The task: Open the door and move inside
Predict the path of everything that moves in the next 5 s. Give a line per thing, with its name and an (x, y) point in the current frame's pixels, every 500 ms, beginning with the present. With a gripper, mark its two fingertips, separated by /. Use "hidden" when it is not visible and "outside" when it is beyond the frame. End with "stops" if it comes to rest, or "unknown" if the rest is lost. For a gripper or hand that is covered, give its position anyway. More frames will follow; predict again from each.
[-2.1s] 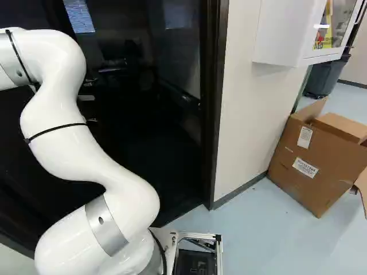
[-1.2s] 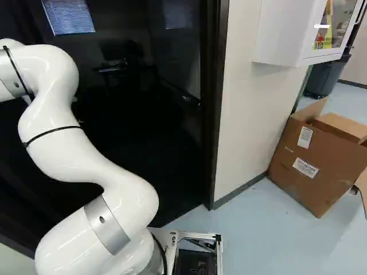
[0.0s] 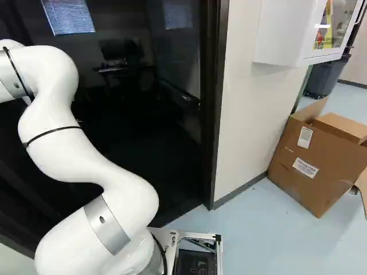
black robot gripper: (82, 111)/(84, 116) (80, 111)/(82, 116) (77, 111)/(79, 116) (74, 111)/(76, 116) (75, 111)/(77, 116) (82, 111)/(83, 116) (88, 111)/(90, 116) (97, 111)/(99, 116) (104, 112)/(105, 117) (110, 112)/(111, 117) (115, 113)/(117, 118)

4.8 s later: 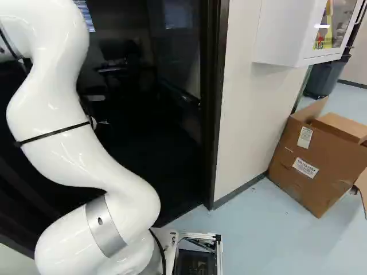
black robot gripper: (113, 112)/(115, 117) (118, 113)/(119, 118) (122, 114)/(124, 119) (126, 115)/(128, 120) (132, 117)/(134, 122) (141, 119)/(143, 123) (150, 120)/(151, 124) (159, 121)/(160, 125) (168, 121)/(170, 125) (176, 121)/(177, 125) (178, 121)/(179, 125)

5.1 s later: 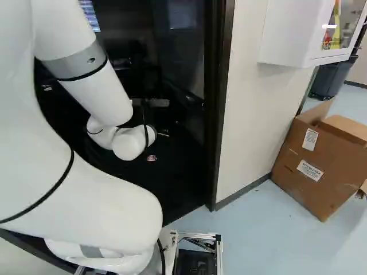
dark brown door: (33, 115) (34, 115) (40, 119) (46, 122) (50, 128) (54, 132) (58, 136) (62, 140) (58, 143) (53, 149) (45, 159)

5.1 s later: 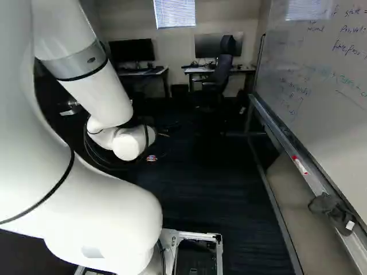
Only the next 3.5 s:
dark brown door: (44, 162) (38, 175) (33, 188) (29, 197) (28, 199) stops
black robot gripper: (178, 121)/(179, 125) (178, 121)/(179, 125) (178, 121)/(179, 125) (178, 121)/(179, 125) (178, 121)/(179, 125) (179, 122)/(180, 126) (181, 125)/(183, 128) (183, 128)/(185, 131)

